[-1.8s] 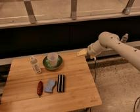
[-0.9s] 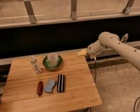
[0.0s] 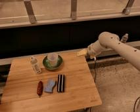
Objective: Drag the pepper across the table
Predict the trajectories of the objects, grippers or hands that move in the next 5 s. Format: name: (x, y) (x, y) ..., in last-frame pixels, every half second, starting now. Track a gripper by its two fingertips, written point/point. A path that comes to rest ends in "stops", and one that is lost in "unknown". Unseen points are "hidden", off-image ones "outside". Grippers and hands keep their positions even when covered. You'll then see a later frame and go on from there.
robot's right gripper: (77, 56)/(89, 57) (74, 57)/(86, 58) (58, 65)/(71, 62) (57, 66)/(69, 63) (53, 69)/(65, 64) (37, 76)/(50, 69) (34, 80)/(47, 73) (34, 83)/(47, 76) (32, 86)/(45, 79) (30, 88)/(43, 81) (30, 90)/(43, 83)

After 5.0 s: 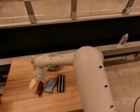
dark red pepper: (40, 89) (40, 89) (37, 90) (37, 89) (35, 89) (31, 89) (27, 91) (22, 92) (17, 94) (14, 95) (13, 95)
robot's right gripper: (30, 90)/(43, 83) (34, 90)/(42, 86) (36, 90)/(38, 89) (36, 88)/(38, 88) (34, 88)/(36, 87) (32, 89)/(34, 88) (26, 90)/(28, 89) (22, 92)/(23, 91) (16, 94)/(18, 92) (11, 96)/(13, 94) (8, 100)/(16, 90)

